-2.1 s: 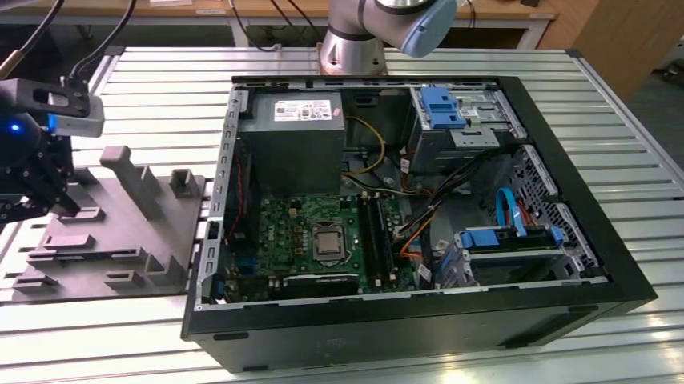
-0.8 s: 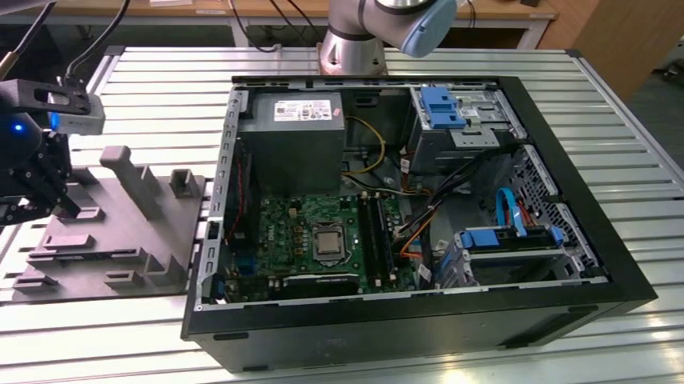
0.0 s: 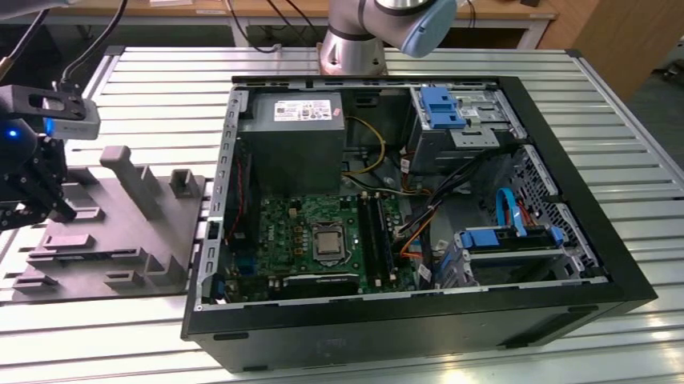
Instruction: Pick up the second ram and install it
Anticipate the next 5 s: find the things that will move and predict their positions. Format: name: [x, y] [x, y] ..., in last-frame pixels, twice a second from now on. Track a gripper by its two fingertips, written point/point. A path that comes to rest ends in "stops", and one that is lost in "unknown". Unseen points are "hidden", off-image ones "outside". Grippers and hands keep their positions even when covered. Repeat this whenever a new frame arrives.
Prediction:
gripper: [74, 227]/[74, 228] [73, 231]/[73, 231] [73, 236]/[73, 236] [75, 239]/[75, 239] [75, 242]/[75, 242] [77, 244]/[77, 244] [77, 247]/[77, 247] [77, 251]/[76, 251] [78, 253]/[78, 254] stops

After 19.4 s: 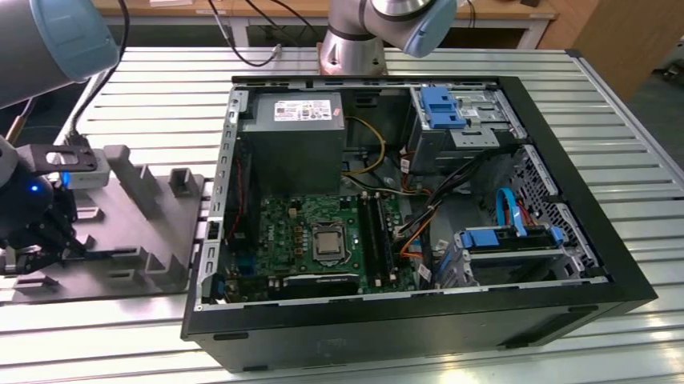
black RAM stick: [83, 256] [83, 256] [83, 256] [83, 256] [84, 255] [84, 255] [84, 255] [83, 254] [80, 253] [77, 249] [73, 245]
gripper: [85, 260]/[85, 261] [85, 260]/[85, 261] [85, 260]/[85, 261] [85, 260]/[85, 261] [84, 260]/[84, 261] [84, 259]/[83, 260] [84, 259]/[83, 260] [83, 259]/[83, 260] [81, 257]/[80, 258] [76, 254]/[76, 255] [70, 249]/[70, 250]

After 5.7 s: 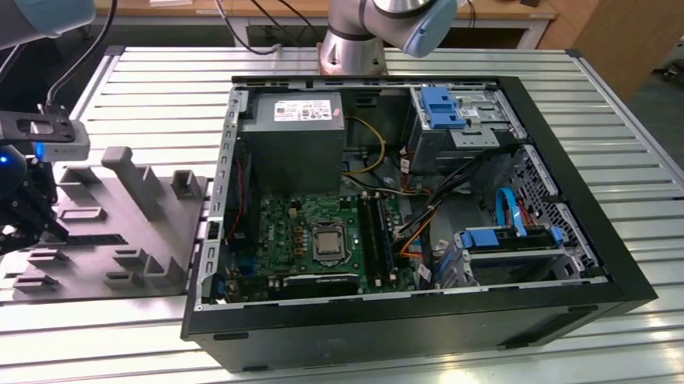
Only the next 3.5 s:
black RAM stick: [68, 241] [68, 241] [68, 241] [68, 241] [65, 238] [61, 235] [58, 232] [56, 229]
gripper: [66, 246]/[66, 247] [66, 246]/[66, 247] [66, 246]/[66, 247] [66, 246]/[66, 247] [63, 243]/[63, 244] [59, 240]/[59, 241] [56, 238]/[55, 239] [52, 235]/[51, 236]

